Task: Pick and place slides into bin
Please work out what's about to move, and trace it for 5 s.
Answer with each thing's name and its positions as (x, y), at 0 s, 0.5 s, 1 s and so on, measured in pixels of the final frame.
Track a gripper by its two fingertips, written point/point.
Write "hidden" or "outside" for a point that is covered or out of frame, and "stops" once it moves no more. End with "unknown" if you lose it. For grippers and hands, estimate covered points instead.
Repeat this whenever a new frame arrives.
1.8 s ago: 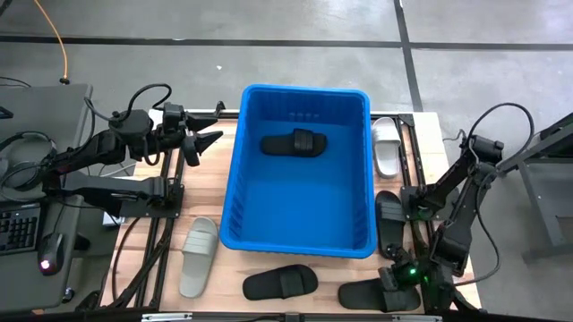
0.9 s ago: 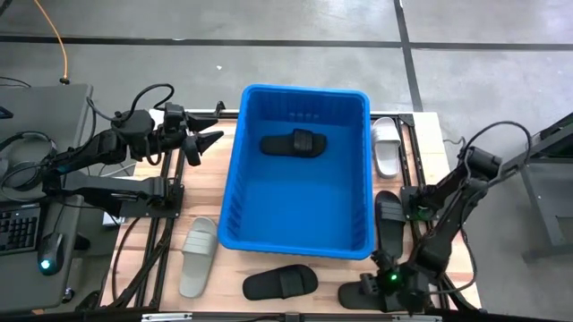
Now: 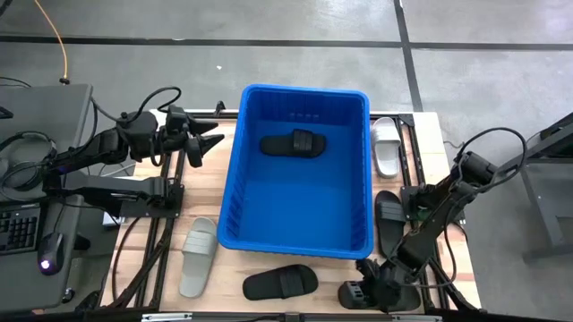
black slide sandal: (380, 295) (380, 295) (380, 295) (380, 295) (380, 295) (382, 296) (382, 297) (370, 299) (360, 307) (315, 267) (285, 209)
robot's left gripper: (218, 125)/(224, 136) (219, 127)/(226, 139) (229, 135)/(235, 147) (224, 133)/(230, 145) (221, 133)/(227, 145) (222, 134)/(227, 146) (222, 135)/(227, 147) (222, 136)/(227, 147) (216, 129)/(222, 142) (215, 125)/(221, 138) (209, 123)/(214, 137)
robot's right gripper: (352, 308)/(359, 308) (378, 304)/(386, 303) (375, 303)/(379, 302) (379, 307)/(387, 307) (374, 296)/(389, 295) (391, 297)/(405, 293) (398, 299)/(403, 297) (380, 298)/(380, 298) (360, 309)/(360, 309) (315, 279)/(315, 279) (294, 203)/(294, 203)

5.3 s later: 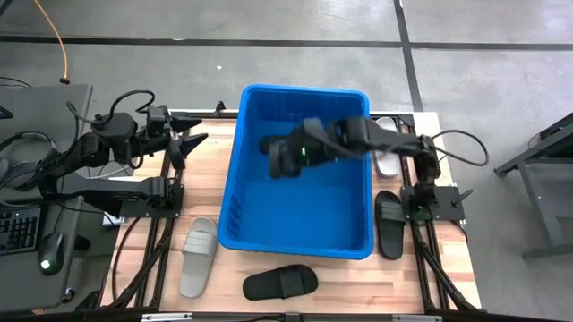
black slide sandal: (281, 157) (299, 127) (294, 131) (299, 127) (301, 125) (303, 123) (297, 128) (294, 138) (293, 142) (297, 141) (298, 140)
robot's right gripper: (295, 159)/(295, 159) (315, 129)/(315, 129) (311, 133)/(311, 133) (315, 127)/(315, 127) (324, 140)/(324, 140) (319, 125)/(319, 125) (313, 133)/(313, 133) (303, 134)/(310, 132) (282, 134)/(292, 133) (285, 137)/(295, 135) (270, 120)/(280, 119)

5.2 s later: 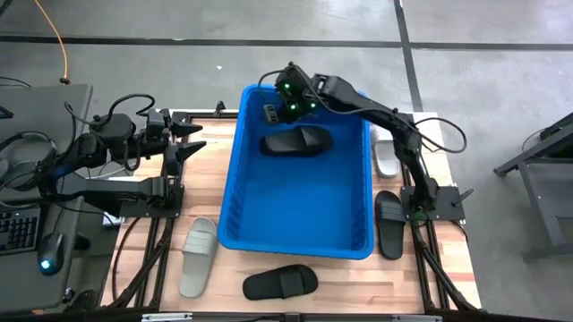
robot's left gripper: (204, 128)/(207, 143) (204, 128)/(207, 143) (205, 129)/(209, 143) (209, 129)/(213, 142) (210, 128)/(214, 141) (210, 129)/(214, 142) (211, 129)/(216, 142) (214, 131)/(219, 144) (214, 132)/(219, 144) (215, 131)/(221, 143) (222, 134)/(229, 145)
robot's right gripper: (263, 124)/(272, 123) (258, 143)/(266, 138) (285, 173)/(295, 163) (315, 177)/(321, 166) (275, 234)/(268, 213) (312, 186)/(310, 175) (368, 174)/(366, 167) (386, 172)/(383, 168) (383, 177)/(382, 176) (383, 184)/(383, 183) (384, 192)/(385, 190)

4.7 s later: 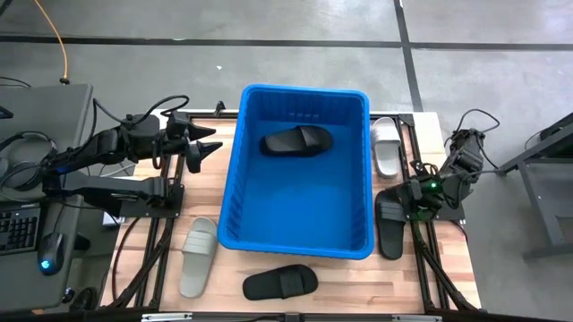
robot's left gripper: (216, 132)/(222, 144) (228, 136)/(235, 147) (230, 135)/(236, 146) (230, 136)/(236, 147) (230, 137)/(236, 149) (231, 138)/(236, 150) (231, 138)/(236, 152) (232, 137)/(236, 151) (232, 140)/(236, 153) stops
robot's right gripper: (384, 192)/(385, 191) (386, 198)/(386, 194) (394, 221)/(392, 217) (387, 234)/(387, 230) (388, 225)/(390, 218) (388, 226)/(387, 219) (385, 223)/(386, 215) (390, 225)/(393, 211) (390, 217)/(395, 205) (396, 211)/(397, 207) (402, 214)/(402, 214)

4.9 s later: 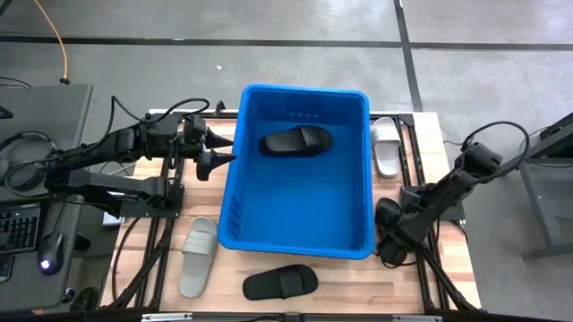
black slide sandal with ribbed strap: (390, 232) (406, 246) (405, 260) (417, 271) (365, 219) (320, 170) (299, 142) (282, 144) (276, 149) stops
robot's left gripper: (233, 144)/(236, 157) (234, 145)/(236, 158) (235, 143)/(237, 154) (235, 140)/(239, 151) (237, 143)/(241, 152) (239, 142)/(241, 146) (241, 148)/(244, 148) (253, 149)/(258, 148) (259, 150)/(264, 147) (259, 147)/(265, 145) (258, 153)/(265, 151)
robot's right gripper: (398, 214)/(398, 214) (412, 226)/(412, 226) (403, 241)/(403, 241) (415, 257)/(415, 257) (373, 194)/(373, 194) (325, 155)/(325, 155) (307, 121)/(307, 121) (287, 127)/(287, 127) (284, 127)/(284, 127) (276, 127)/(276, 127) (278, 129)/(278, 129)

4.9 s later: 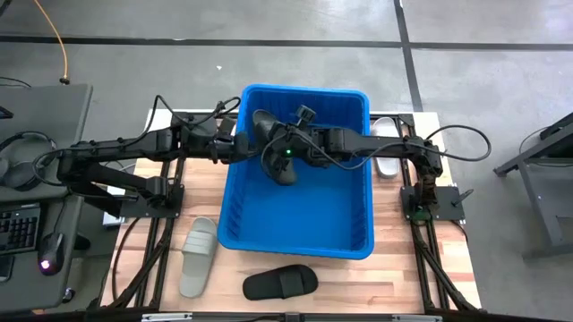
black slide sandal with ribbed strap: (274, 148) (271, 148) (264, 147) (263, 148) (258, 163) (254, 178) (252, 185) (253, 188) (254, 190) (254, 191) (253, 195)
robot's left gripper: (260, 152)/(267, 150) (258, 148)/(265, 145) (260, 148)/(267, 146) (263, 151)/(265, 151) (259, 156)/(261, 157) (253, 182)/(253, 184) (246, 194)/(245, 196) stops
robot's right gripper: (277, 128)/(277, 128) (276, 127)/(276, 127) (268, 127)/(268, 127) (265, 132)/(265, 131) (280, 140)/(285, 132) (305, 133)/(313, 121) (314, 145)/(319, 134) (302, 159)/(304, 150) (279, 168)/(281, 160) (276, 165)/(276, 161) (276, 172)/(276, 172)

